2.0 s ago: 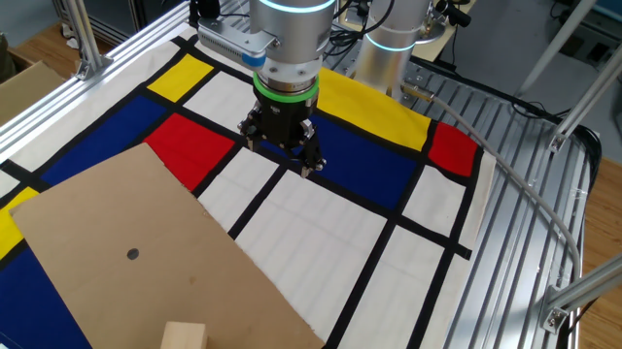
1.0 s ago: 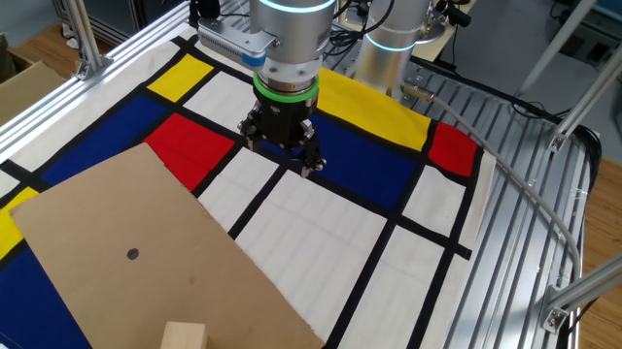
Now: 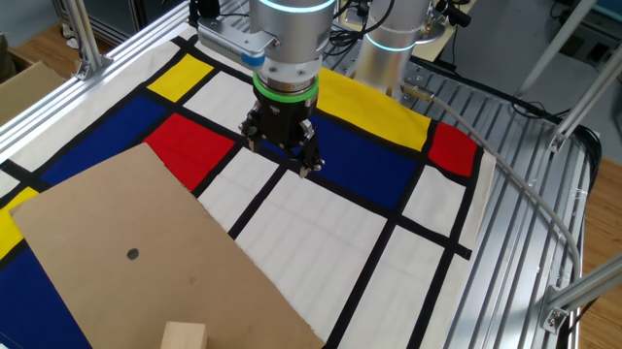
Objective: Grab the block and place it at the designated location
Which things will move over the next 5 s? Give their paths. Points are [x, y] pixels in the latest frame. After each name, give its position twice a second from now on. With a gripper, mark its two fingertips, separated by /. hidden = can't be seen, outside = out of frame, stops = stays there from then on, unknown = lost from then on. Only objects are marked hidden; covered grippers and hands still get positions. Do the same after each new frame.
robot gripper: [252, 150]/[302, 176] [252, 150]/[302, 176] [256, 148]/[298, 176] [267, 142]/[287, 173] [275, 138]/[278, 172] [268, 166]/[271, 203] [260, 194]/[263, 234] [242, 236]/[246, 276] [222, 252]/[226, 292] [204, 281]/[208, 323] [200, 284]/[205, 326]

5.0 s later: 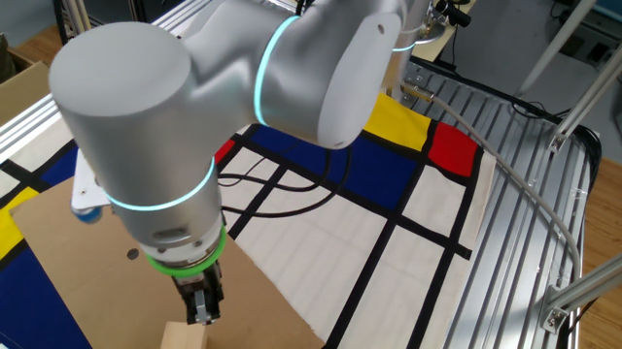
robot gripper: [200, 284]/[205, 326] [198, 288]/[202, 330] [200, 302]/[202, 343] [202, 304]/[204, 346] [201, 304]/[203, 346] [201, 303]/[203, 344] [200, 304]/[202, 346] [199, 308]/[201, 347] stops

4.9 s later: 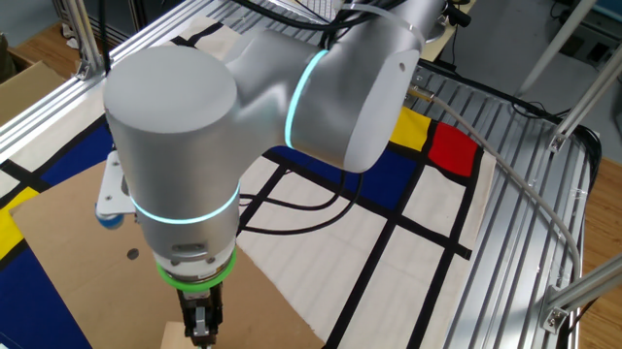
robot gripper: [202, 308]/[204, 347] [196, 320]/[196, 347] [190, 329]/[188, 347] [189, 331]/[187, 347] [189, 332]/[187, 347] [189, 332]/[187, 347] [196, 331]/[194, 347] [193, 330]/[191, 347] [185, 330]/[183, 347] stops

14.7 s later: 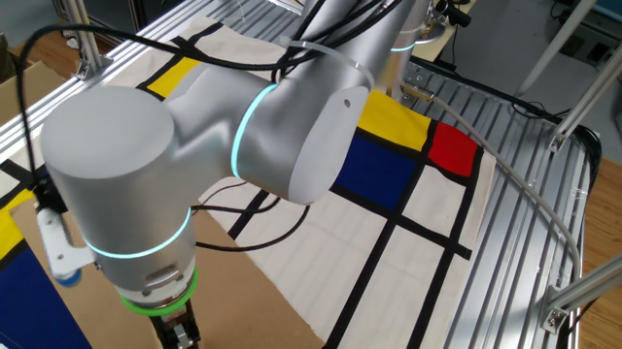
wooden block: [179, 338] [180, 339] [181, 339] [182, 339] [181, 338] [172, 333] [159, 312] [145, 285] [134, 262] [135, 259] [129, 249]
robot gripper: [173, 331]/[188, 347] [172, 332]/[194, 347] [172, 334]/[199, 347] [173, 334]/[200, 347] [173, 332]/[200, 347] [166, 326]/[193, 347] [155, 306]/[180, 328] [142, 280]/[165, 301] [130, 258]/[153, 277] [132, 254]/[154, 273] [126, 245]/[148, 264]

